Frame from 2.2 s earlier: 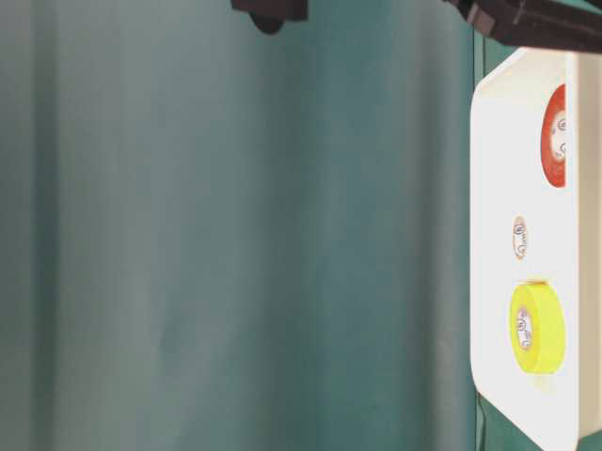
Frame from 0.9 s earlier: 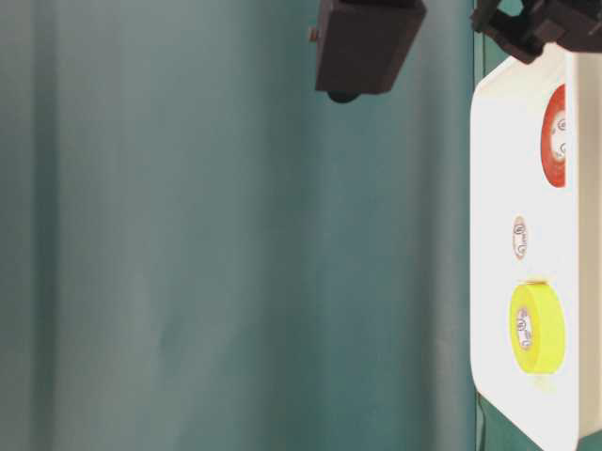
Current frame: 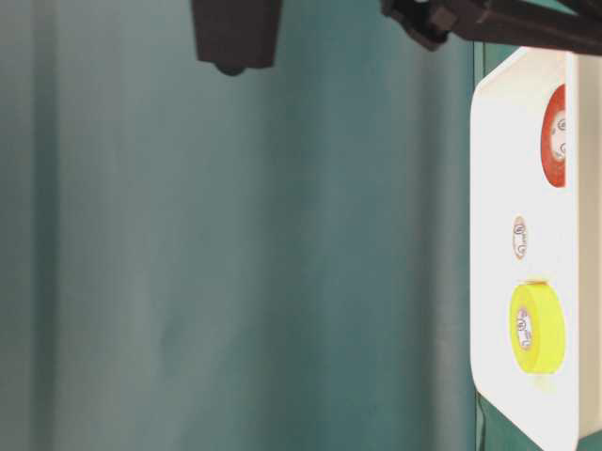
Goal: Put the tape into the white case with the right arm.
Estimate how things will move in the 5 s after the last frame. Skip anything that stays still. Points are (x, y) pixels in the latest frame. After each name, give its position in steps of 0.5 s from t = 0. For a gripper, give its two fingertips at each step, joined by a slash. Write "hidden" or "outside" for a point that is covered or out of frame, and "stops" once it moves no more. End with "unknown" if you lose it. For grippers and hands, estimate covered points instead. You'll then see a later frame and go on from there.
teal tape roll: hidden hidden (484, 125) (487, 126) (494, 129) (514, 140) (532, 151) stops
robot's right gripper: outside outside/(600, 69) (497, 118)/(494, 117) (454, 121)/(452, 118) (469, 122)/(468, 119) (476, 131)/(463, 106) (478, 70)/(464, 50) outside outside outside outside

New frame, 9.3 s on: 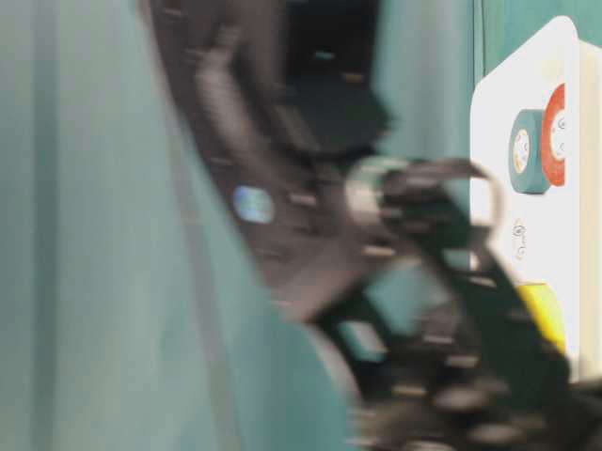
blue tape roll: hidden hidden (517, 449) (514, 427) (514, 353) (515, 346) (548, 339) (556, 336) stops
robot's right gripper: outside outside outside (468, 413)/(465, 404) (476, 328)/(472, 320) (480, 338)/(477, 330) (501, 348)/(477, 299) (477, 271)/(458, 237) (485, 120)/(467, 104) outside outside

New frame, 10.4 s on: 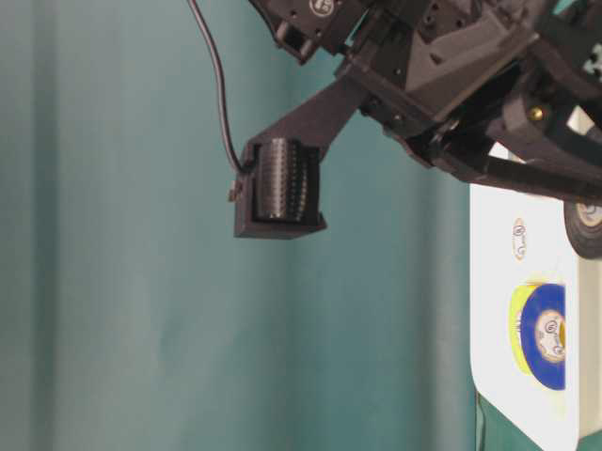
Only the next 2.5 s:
blue tape roll: (556, 336) (556, 336) (556, 336) (558, 338) (567, 348) (566, 354)
black tape roll: (600, 205) (568, 220) (494, 224) (512, 238) (559, 239) (563, 247)
robot's right gripper: outside (589, 220)/(580, 217) (504, 238)/(499, 234) (512, 252)/(508, 248) (536, 258)/(505, 228) (550, 211)/(515, 187)

